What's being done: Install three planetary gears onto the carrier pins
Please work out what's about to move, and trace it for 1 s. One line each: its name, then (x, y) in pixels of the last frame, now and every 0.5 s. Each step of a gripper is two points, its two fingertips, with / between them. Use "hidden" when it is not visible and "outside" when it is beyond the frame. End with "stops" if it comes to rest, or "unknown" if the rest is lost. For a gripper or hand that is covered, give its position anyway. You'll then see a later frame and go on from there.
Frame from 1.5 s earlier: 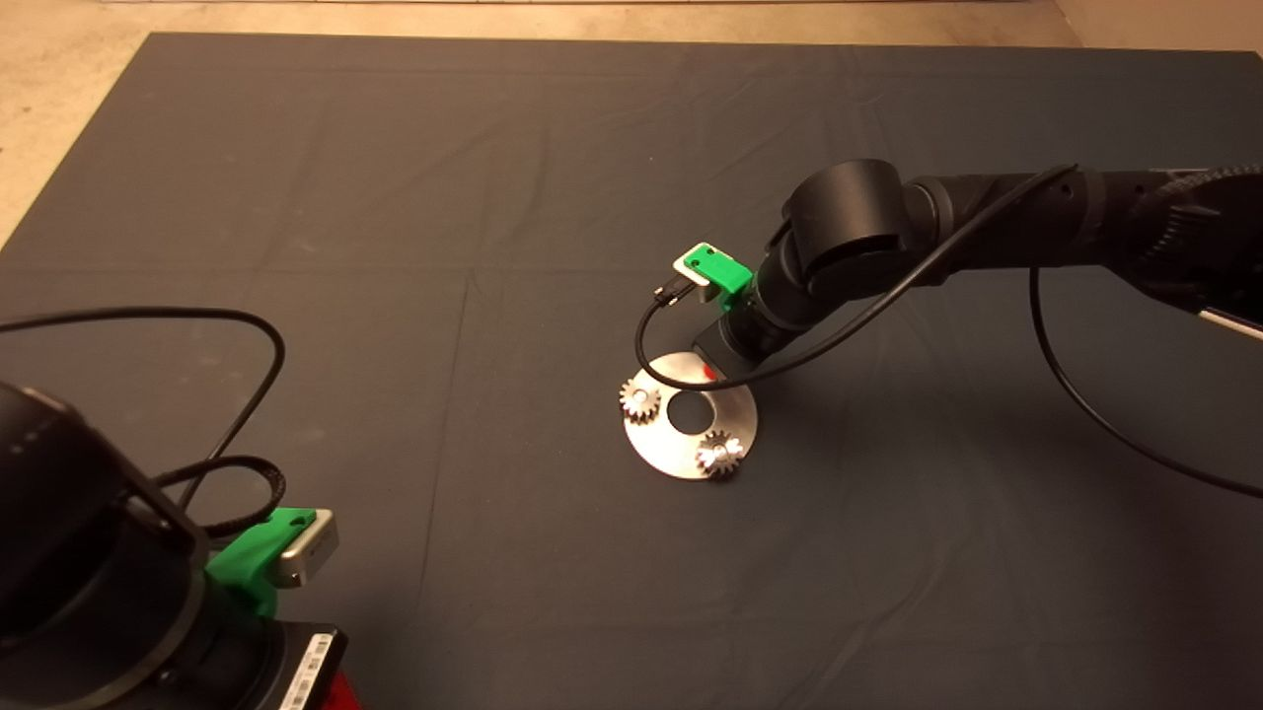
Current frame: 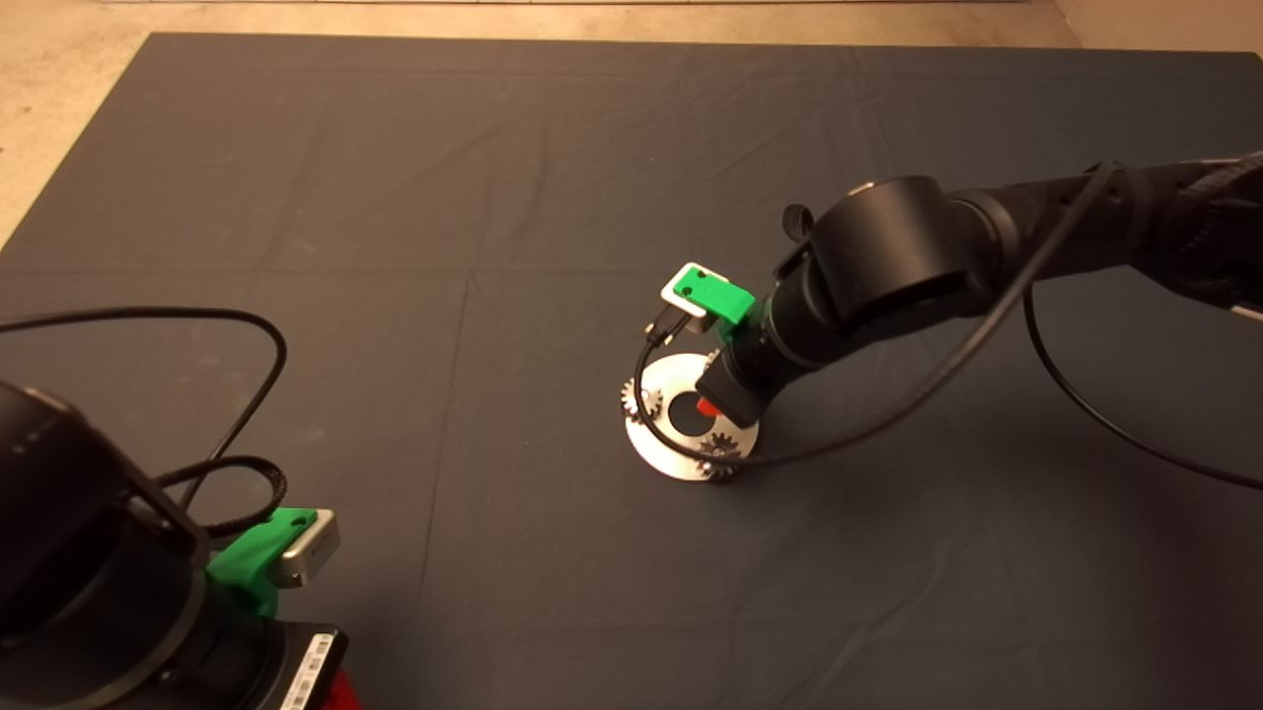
robot's right gripper: (707, 407)/(740, 367) (900, 516)/(943, 471) (1100, 665)/(1175, 630)

